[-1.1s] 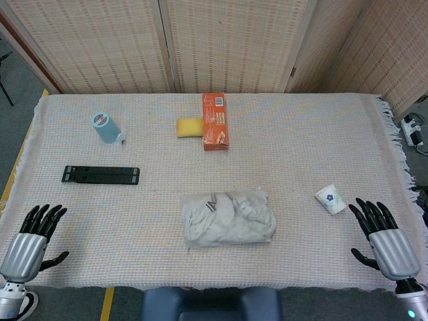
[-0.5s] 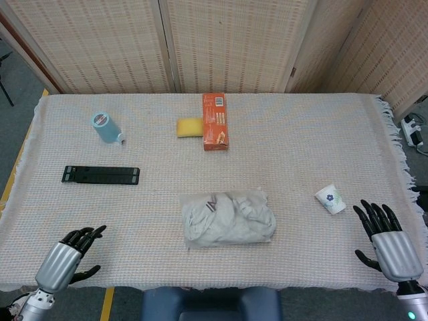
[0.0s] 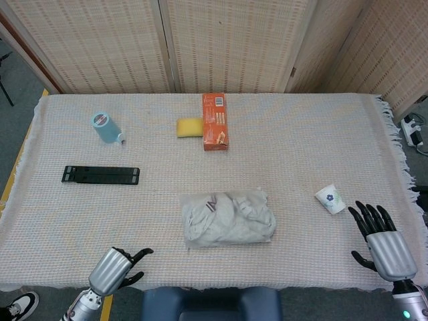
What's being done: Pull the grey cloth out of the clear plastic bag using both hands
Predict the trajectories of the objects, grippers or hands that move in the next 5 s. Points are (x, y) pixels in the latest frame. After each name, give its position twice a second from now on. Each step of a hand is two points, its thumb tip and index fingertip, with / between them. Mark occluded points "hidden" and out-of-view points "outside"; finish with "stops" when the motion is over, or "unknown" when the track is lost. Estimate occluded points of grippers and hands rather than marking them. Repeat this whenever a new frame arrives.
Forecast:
left hand: (143, 274)/(153, 251) (173, 266)/(184, 245) (185, 253)/(196, 236) (190, 249)/(199, 234) (194, 246)/(200, 236) (196, 243)/(201, 236) (195, 242)/(199, 235) (193, 239)/(196, 232) (191, 236)/(194, 228) (190, 233)/(193, 226) (184, 229)/(187, 221)
right hand: (352, 252)/(348, 207) (356, 250)/(354, 205) (358, 250)/(357, 205) (358, 251)/(357, 205) (357, 252)/(355, 206) (350, 252)/(345, 207) (315, 241)/(307, 205) (284, 231)/(275, 210) (270, 231)/(262, 215) (267, 229)/(264, 222) (272, 226)/(272, 221)

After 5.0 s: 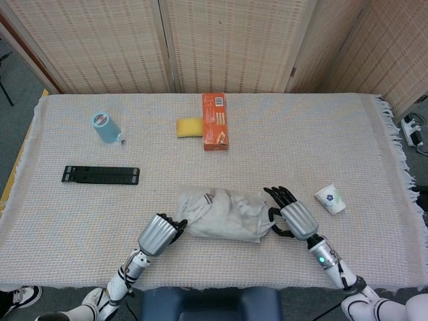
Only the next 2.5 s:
grey cloth: (226, 215) (235, 214) (246, 210) (253, 209) stops
clear plastic bag: (219, 213) (195, 204) (154, 189) (149, 189) (151, 193) (151, 193)
left hand: (184, 229)/(187, 221) (154, 210)/(156, 202) (113, 196)/(113, 187) (110, 201)/(110, 193) (116, 219)/(116, 179) (74, 244)/(70, 199)
right hand: (272, 226)/(272, 221) (295, 213)/(296, 207) (320, 199)/(322, 192) (329, 197)/(330, 190) (337, 216)/(335, 171) (370, 240)/(375, 193)

